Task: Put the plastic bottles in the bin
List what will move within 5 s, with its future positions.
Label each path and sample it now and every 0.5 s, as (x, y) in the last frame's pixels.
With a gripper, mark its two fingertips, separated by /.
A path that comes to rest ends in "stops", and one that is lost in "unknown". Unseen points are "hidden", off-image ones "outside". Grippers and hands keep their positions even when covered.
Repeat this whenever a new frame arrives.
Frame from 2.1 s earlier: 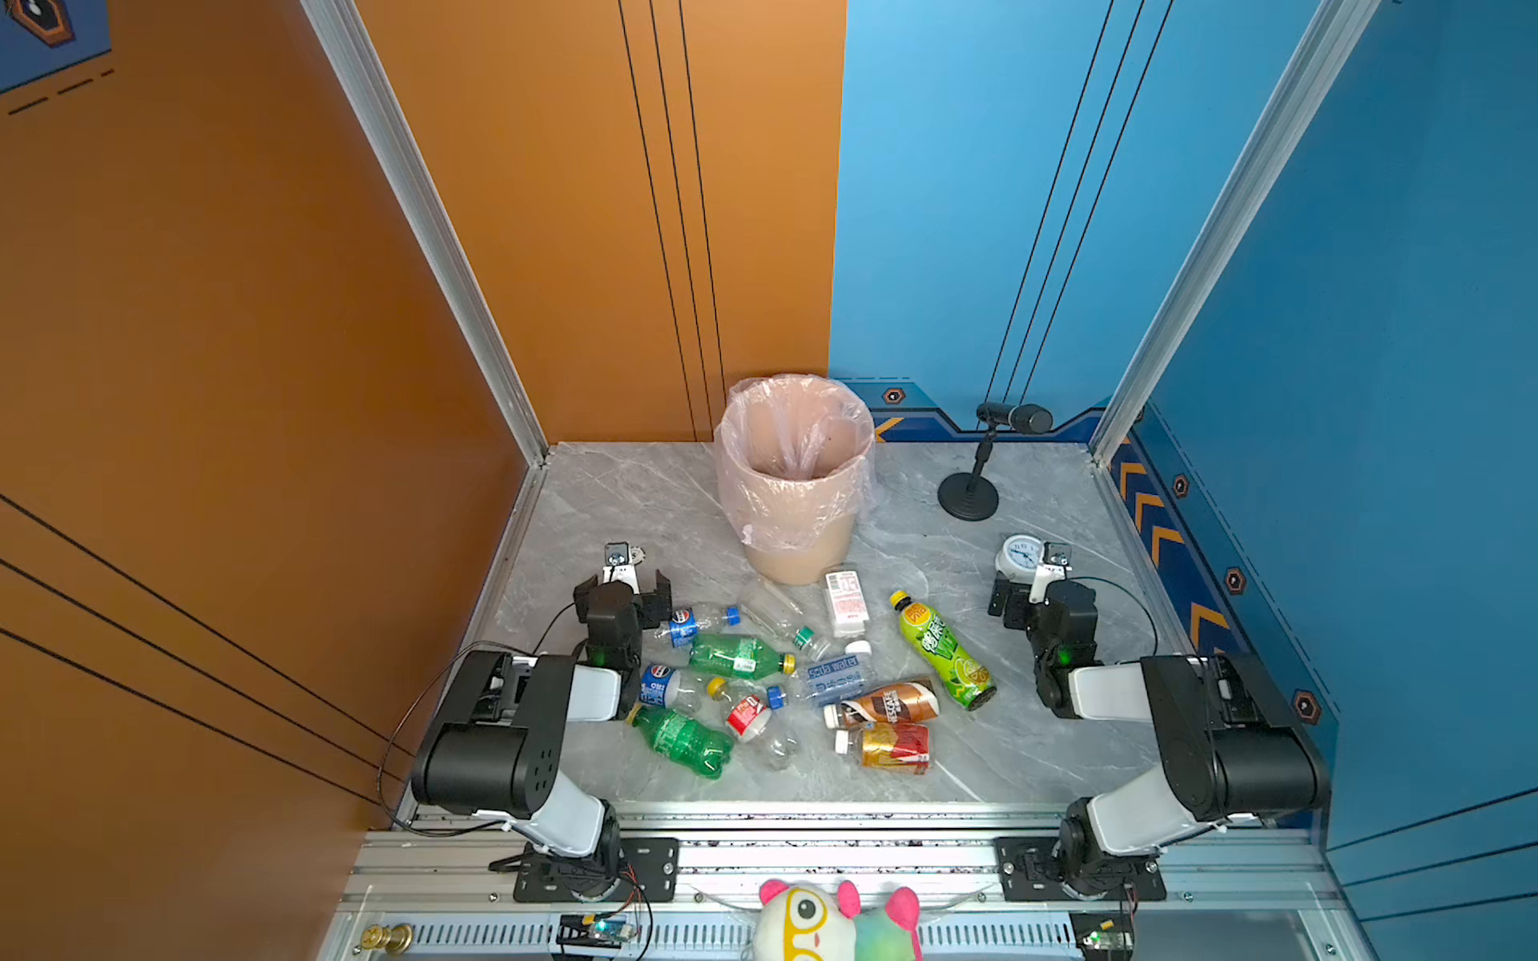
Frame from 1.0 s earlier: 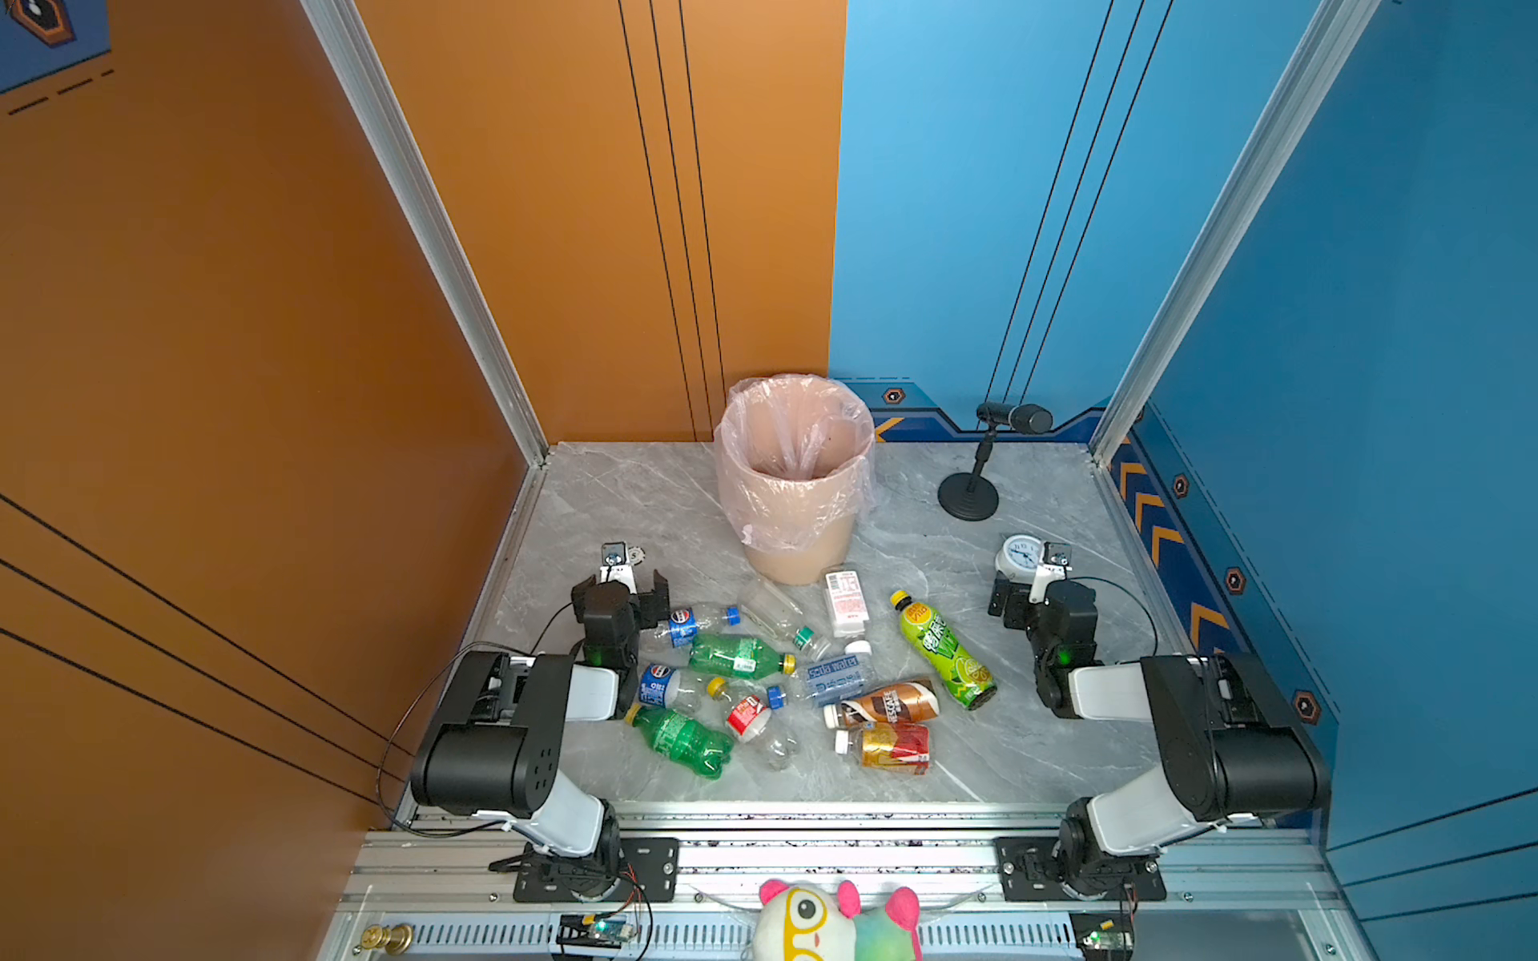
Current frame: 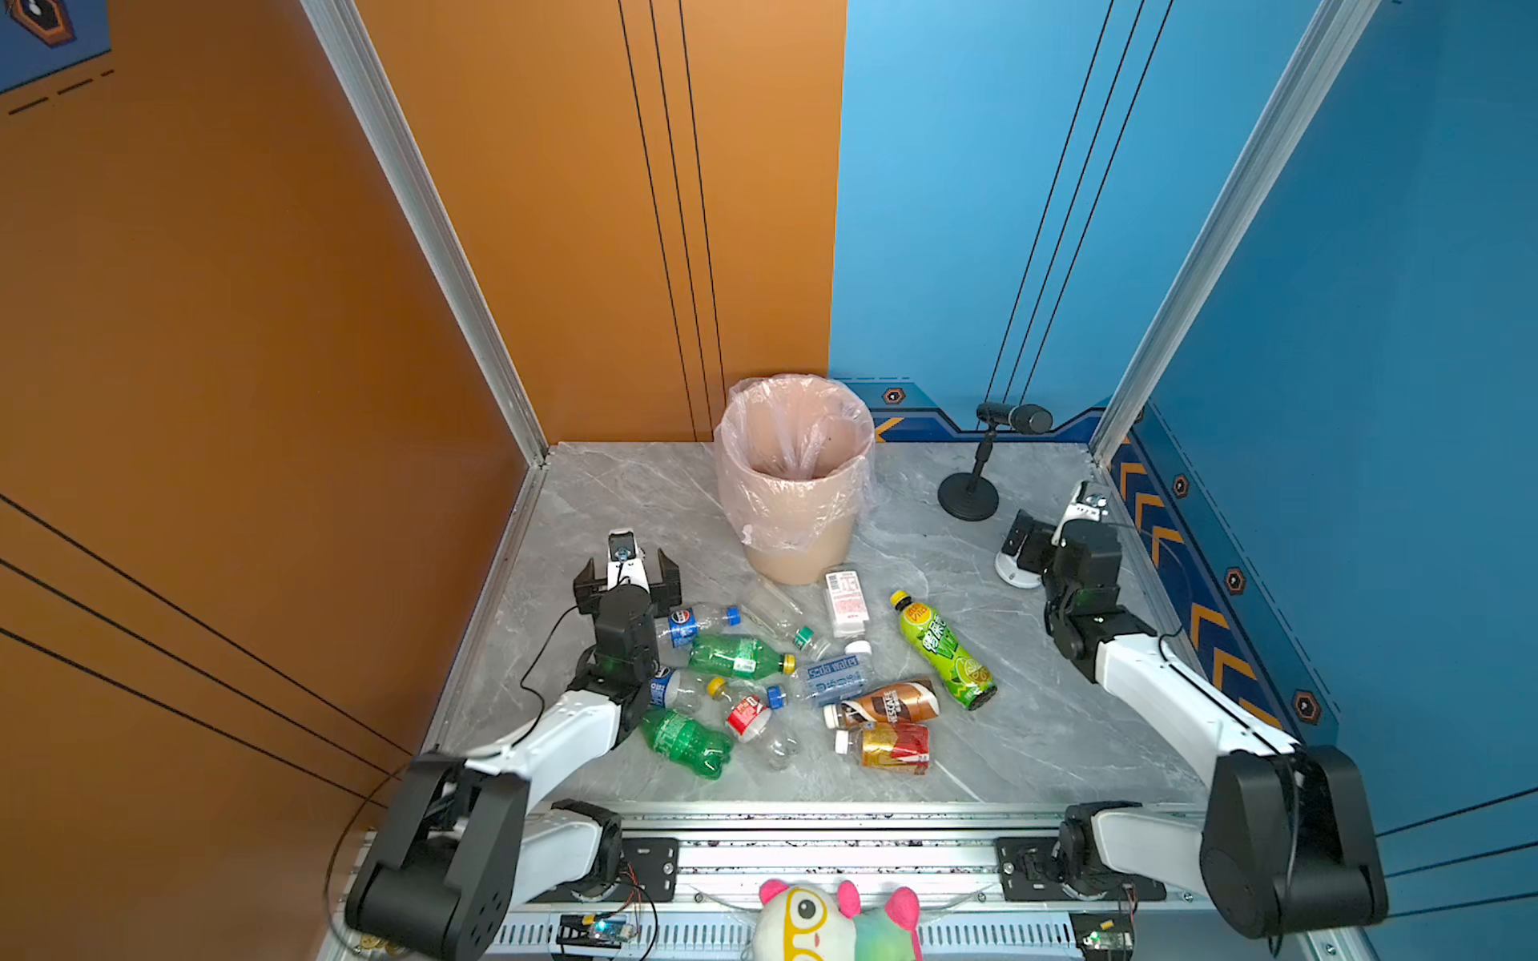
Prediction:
yellow-green tea bottle: (944, 651) (944, 651) (945, 649) (949, 640) (944, 571) (906, 429) (798, 364) (781, 396) (783, 460) (786, 478) (786, 478)
robot's left gripper: (592, 560)/(656, 551) (550, 602)/(609, 569) (563, 625)/(617, 589) (563, 627)/(614, 590) (562, 637)/(612, 597) (569, 654)/(617, 612) (571, 664)/(618, 621) (571, 670)/(619, 627) (575, 673)/(621, 631) (592, 688)/(634, 646) (626, 740)/(670, 699)
robot's right gripper: (1021, 514)/(1084, 532) (951, 602)/(1010, 604) (918, 645)/(978, 638) (931, 641)/(976, 638) (949, 599)/(981, 598) (887, 425)/(921, 421) (782, 374)/(813, 365) (771, 396)/(804, 385) (784, 417)/(846, 397) (899, 504)/(965, 501) (908, 516)/(972, 518)

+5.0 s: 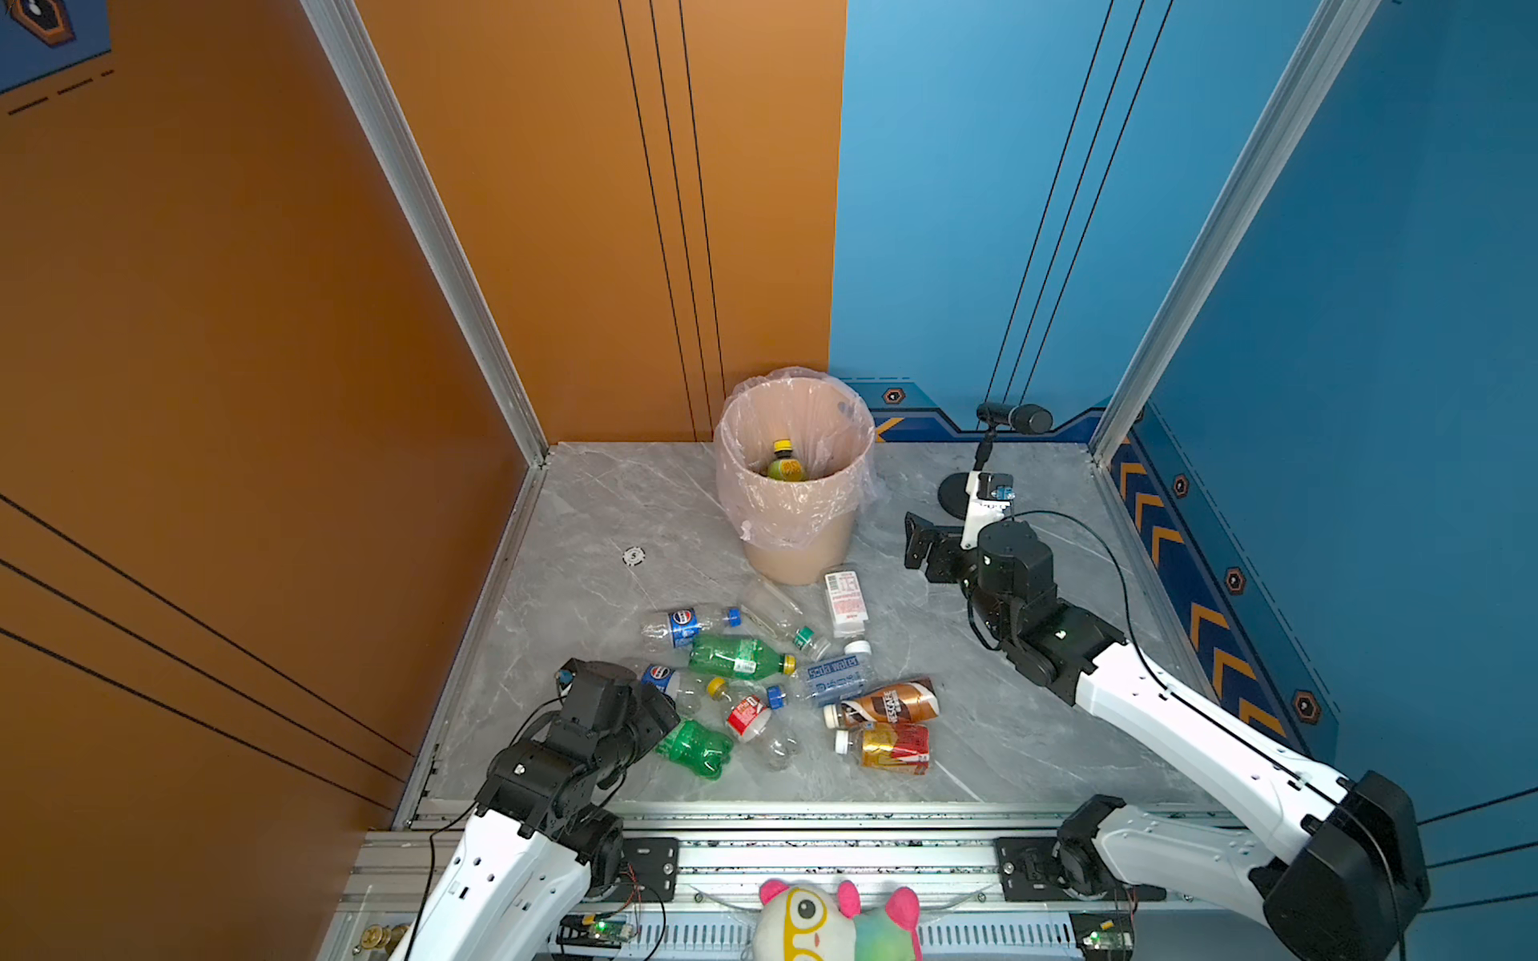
green soda bottle: (682, 740) (682, 741) (686, 742) (690, 734) (683, 654) (711, 534) (795, 403) (815, 418) (819, 468) stops
robot's left gripper: (628, 743)/(672, 703) (637, 756)/(679, 714) (660, 751)/(694, 714) (670, 739)/(693, 707) (657, 683)/(683, 656) (692, 482)/(734, 476) (781, 355)/(822, 358) (809, 384)/(847, 389) (788, 373)/(850, 382) (660, 548)/(724, 543) (612, 600)/(673, 579)
robot's right gripper: (908, 516)/(972, 519) (911, 516)/(973, 520) (915, 514)/(978, 519) (917, 513)/(979, 519) (923, 514)/(985, 522) (936, 517)/(997, 527) (948, 519)/(1008, 532) (961, 522)/(1021, 536) (959, 527)/(1018, 541) (910, 553)/(969, 556) (817, 589)/(874, 571)

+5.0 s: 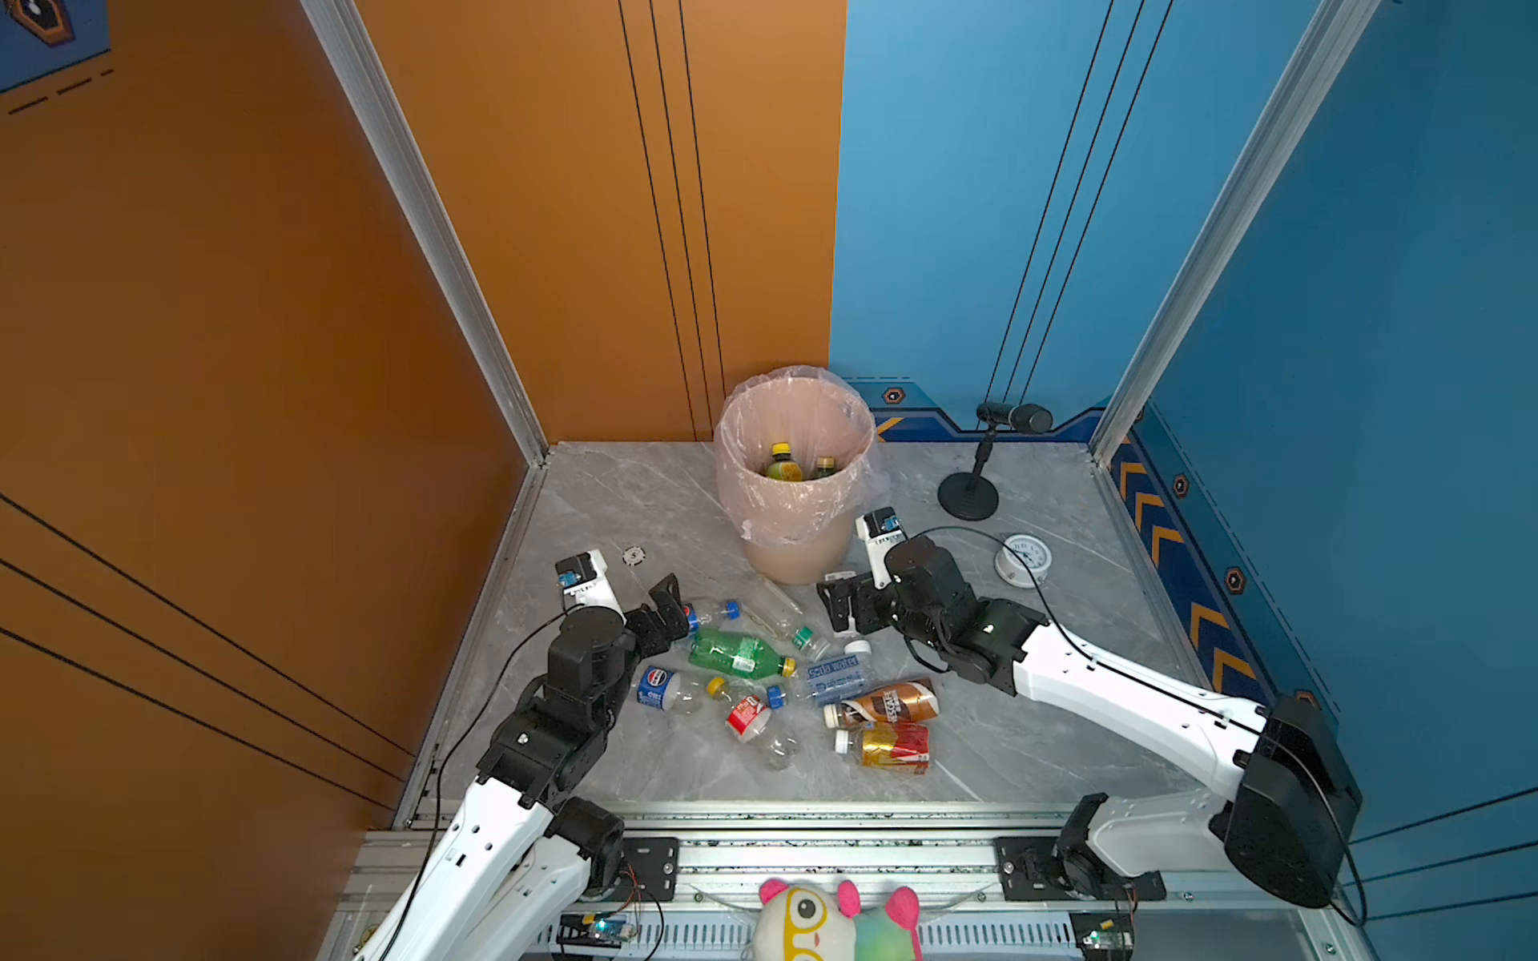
clear bottle with green neck band: (783, 620) (783, 620) (784, 620) (785, 618) (784, 612) (799, 616) (803, 562) (791, 413) (775, 391) (757, 416) hidden
robot's left gripper: (612, 599)/(674, 579) (598, 617)/(658, 592) (584, 635)/(642, 606) (576, 641)/(633, 610) (573, 644)/(630, 611) (580, 645)/(635, 612) (585, 647)/(637, 613) (587, 663)/(636, 626) (584, 668)/(633, 630) stops
robot's right gripper: (820, 587)/(877, 569) (779, 608)/(832, 583) (757, 623)/(806, 596) (760, 625)/(796, 601) (763, 617)/(788, 597) (775, 599)/(803, 574) (785, 569)/(814, 544) (778, 386)/(813, 369) (748, 407)/(776, 392) (733, 426)/(760, 410) (733, 431)/(785, 406)

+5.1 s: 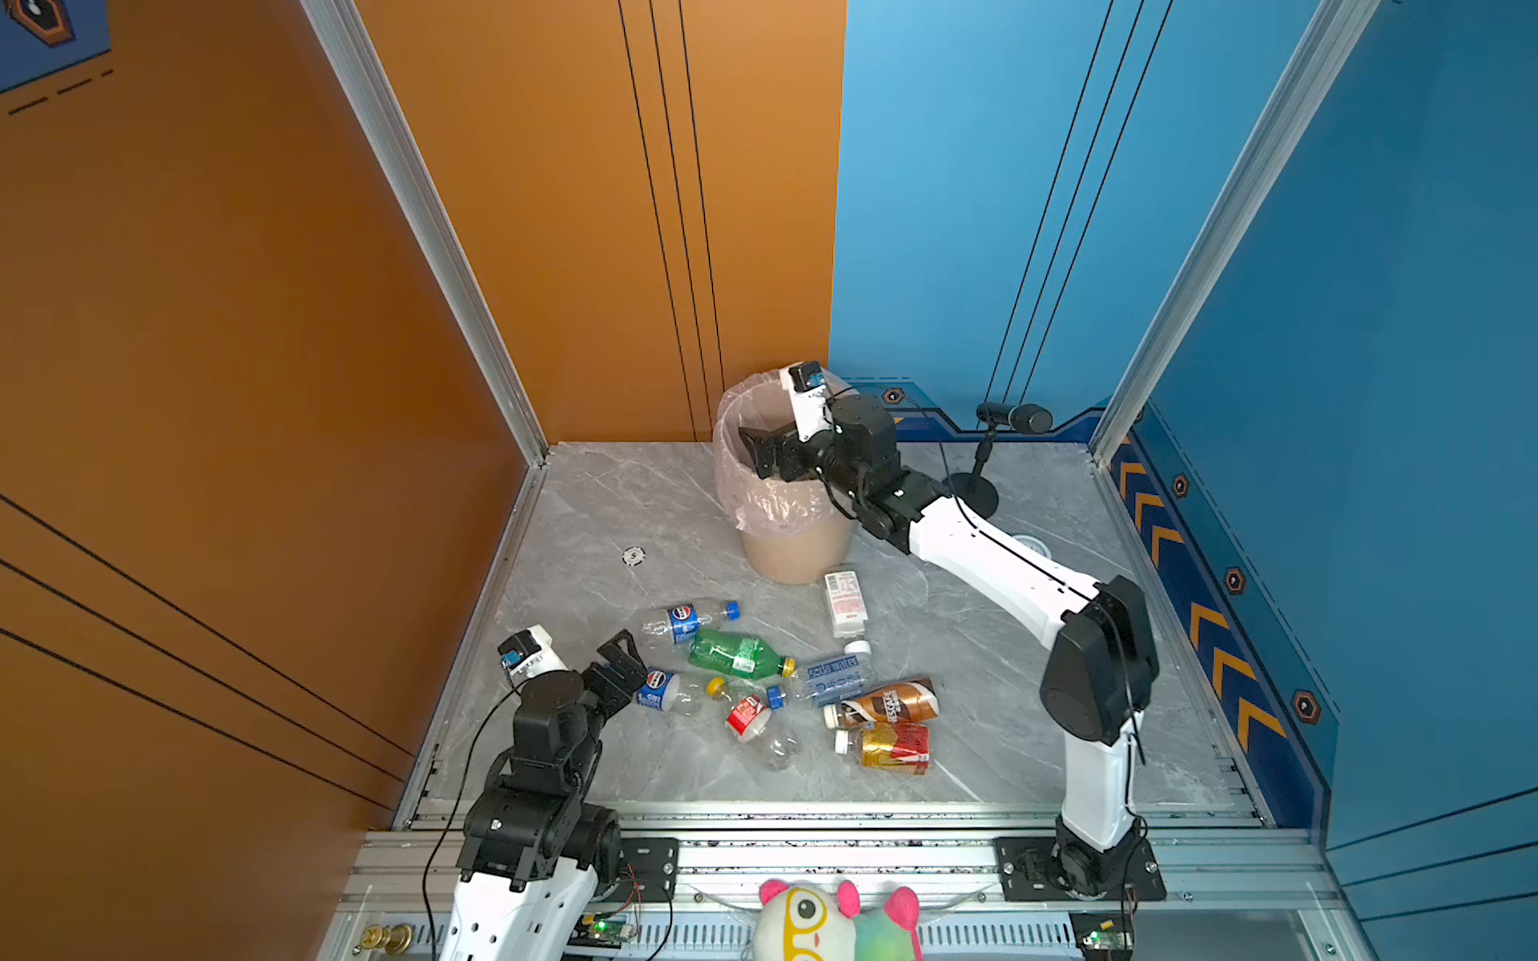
clear Pepsi bottle with blue cap: (656, 690) (656, 690) (656, 690) (655, 690) (652, 690) (648, 693) (641, 698) (636, 703) (634, 695) (623, 653) (640, 517)
robot's left gripper: (579, 673)/(628, 635) (585, 674)/(634, 635) (595, 689)/(642, 646) (607, 716)/(656, 671) (617, 716)/(664, 673) (627, 705)/(660, 671) (618, 700)/(644, 670) (619, 720)/(654, 681) (630, 715)/(655, 688) (610, 661)/(632, 640) (632, 525)/(658, 513)
robot's right gripper: (741, 430)/(795, 405) (854, 504)/(918, 480) (871, 567)/(933, 552) (869, 562)/(930, 549) (874, 559)/(935, 547) (883, 551)/(945, 542) stops

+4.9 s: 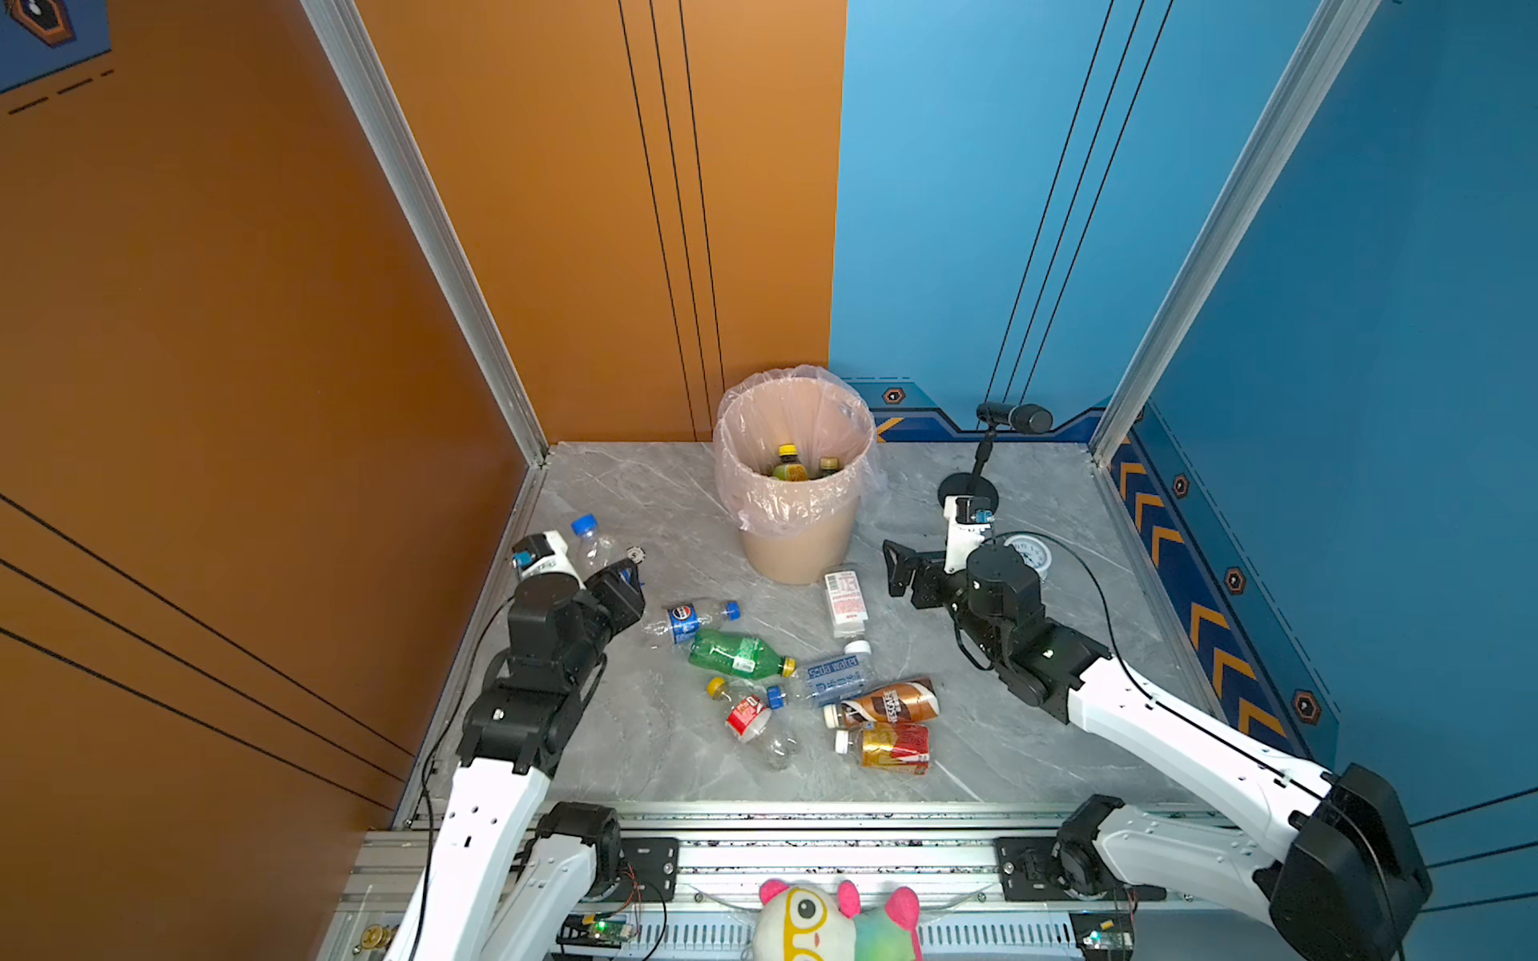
clear Pepsi bottle with blue cap: (606, 567) (733, 380) (824, 406) (831, 425) (807, 473) stops
small white-labelled bottle: (846, 605) (846, 605) (846, 605) (846, 605) (846, 605) (846, 605) (846, 605) (847, 605) (870, 605) (908, 596) (932, 521)
robot's left gripper: (610, 579)/(635, 564) (728, 384)/(757, 383) (818, 400)/(843, 402) (812, 405)/(859, 410) (772, 391)/(835, 401) (673, 589)/(733, 584) (650, 595)/(709, 581) (619, 608)/(677, 587) (611, 613)/(668, 588) (612, 623)/(666, 596) (607, 640)/(660, 610)
robot's right gripper: (886, 544)/(945, 541) (899, 546)/(959, 544) (916, 545)/(976, 545) (922, 547)/(982, 550) (921, 553)/(980, 557) (888, 572)/(945, 576) (834, 580)/(890, 581) (819, 600)/(874, 596) (854, 595)/(889, 596) (893, 586)/(929, 589) (913, 505)/(953, 510)

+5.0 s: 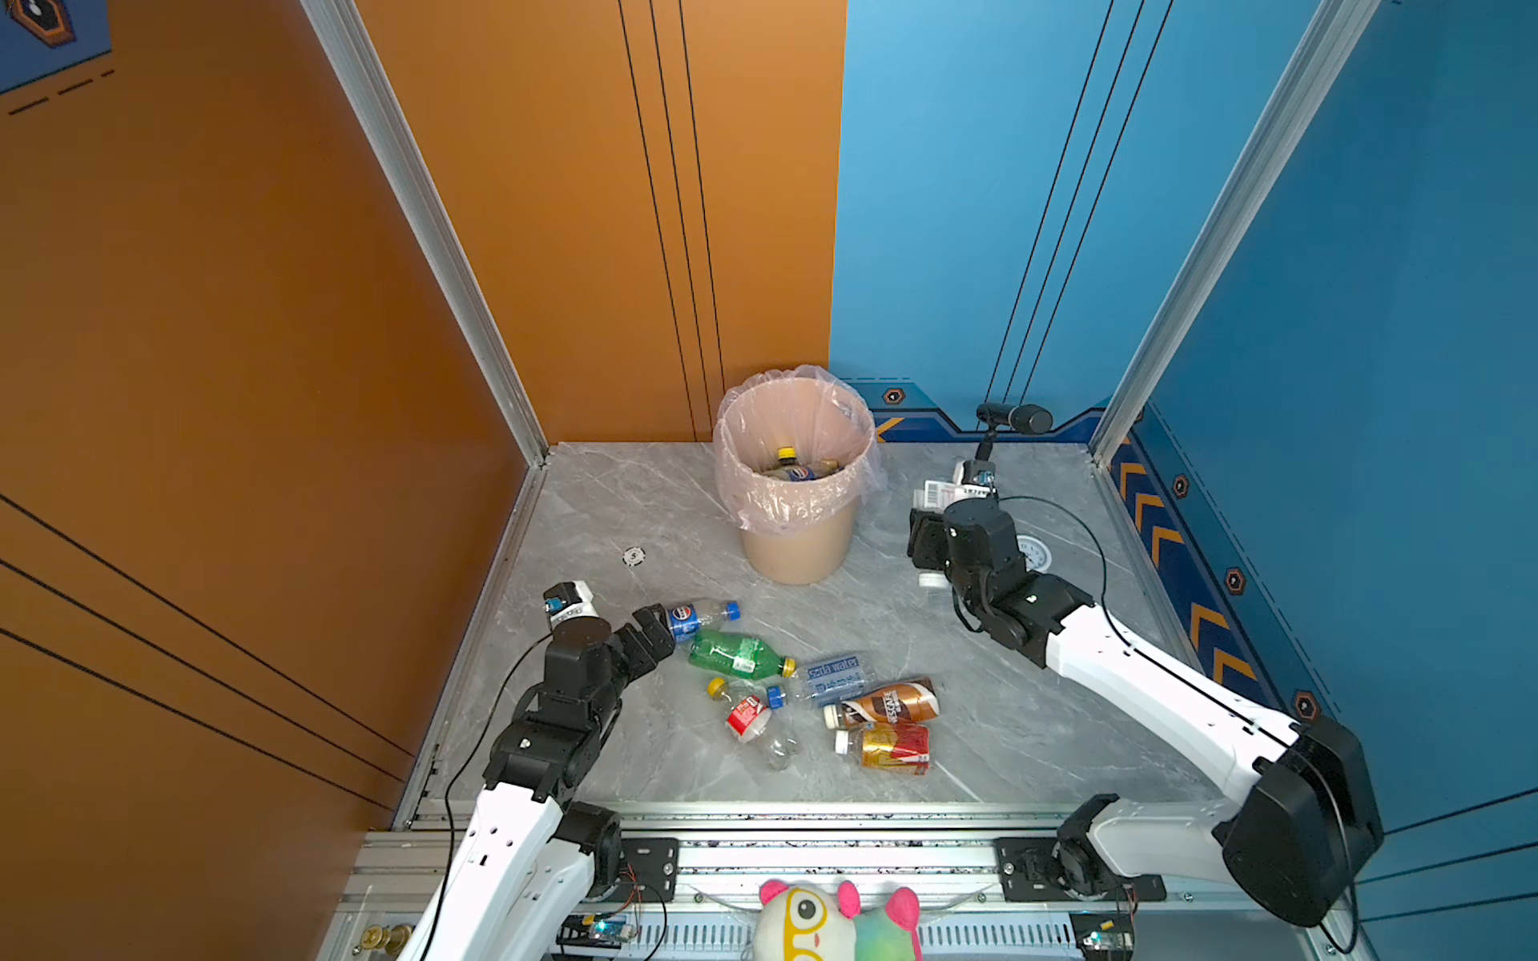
small white-labelled bottle: (935, 529) (887, 413) (825, 381) (799, 408) (782, 449) stops
robot's left gripper: (607, 639)/(660, 609) (598, 650)/(649, 618) (593, 664)/(644, 629) (591, 666)/(641, 630) (593, 663)/(645, 629) (632, 640)/(683, 616) (708, 632)/(764, 643) (783, 646)/(833, 690) (801, 652)/(844, 698) (823, 645)/(855, 678) (838, 625)/(863, 646)
robot's right gripper: (914, 513)/(953, 518) (862, 400)/(903, 402) (796, 359)/(836, 358) (791, 378)/(830, 376) (807, 404)/(870, 402) (898, 529)/(959, 534) (925, 550)/(984, 563) (936, 543)/(994, 559) (945, 543)/(1003, 561) (955, 542)/(1012, 562) (962, 544)/(1018, 566)

